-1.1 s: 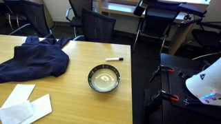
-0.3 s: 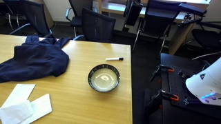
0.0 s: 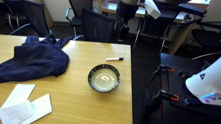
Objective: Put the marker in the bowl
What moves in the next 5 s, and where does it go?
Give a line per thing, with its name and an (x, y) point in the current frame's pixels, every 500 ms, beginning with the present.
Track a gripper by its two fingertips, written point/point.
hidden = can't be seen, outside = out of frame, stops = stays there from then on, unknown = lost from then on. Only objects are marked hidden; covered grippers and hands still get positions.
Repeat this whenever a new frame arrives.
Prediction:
white marker with black cap: (115, 59) (115, 59) (115, 59) (115, 59) (115, 59) (115, 59) (111, 56) (104, 52) (102, 64) (103, 74) (105, 81)
gripper: (117, 31)/(118, 43) (119, 45)/(121, 55) (121, 51)/(123, 60) (116, 53)/(117, 62) (112, 56)/(113, 63) (111, 59)/(111, 61) (108, 58)/(108, 60) (100, 51)/(100, 53) (96, 65)/(96, 67) (97, 72)/(98, 76) (93, 64)/(93, 76)

